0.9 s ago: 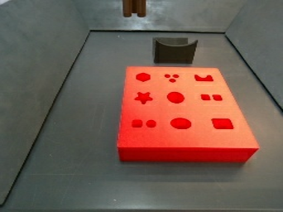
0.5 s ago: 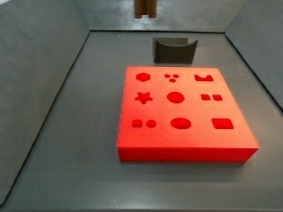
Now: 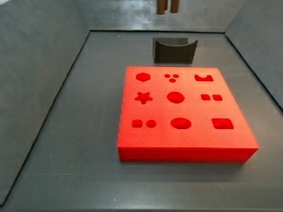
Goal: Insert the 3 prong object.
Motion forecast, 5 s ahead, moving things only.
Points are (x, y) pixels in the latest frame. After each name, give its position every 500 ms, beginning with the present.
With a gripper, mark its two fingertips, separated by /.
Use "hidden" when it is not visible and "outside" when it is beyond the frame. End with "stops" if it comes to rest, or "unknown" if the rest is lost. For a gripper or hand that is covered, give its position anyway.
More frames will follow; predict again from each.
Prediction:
brown three-prong peg: (168, 5) (170, 7) (173, 16) (176, 29) (179, 26) (183, 25) (186, 36) (184, 45) (183, 46) (182, 48) (181, 48)
gripper: outside outside outside (181, 20)/(173, 26) (188, 19)/(181, 26) (189, 16)/(182, 23) (191, 28)/(185, 34) (189, 39)/(183, 46) (189, 39)/(183, 46) (187, 40)/(181, 47) (187, 40)/(181, 47)

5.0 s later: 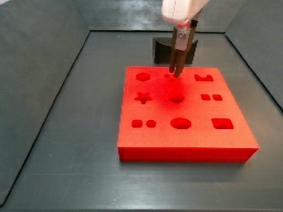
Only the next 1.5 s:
brown three-prong peg: (181, 48) (178, 54) (176, 66) (174, 73)
gripper: (187, 40)/(181, 47) (183, 46)/(177, 53) (180, 61)/(173, 68) (179, 67)/(173, 74)

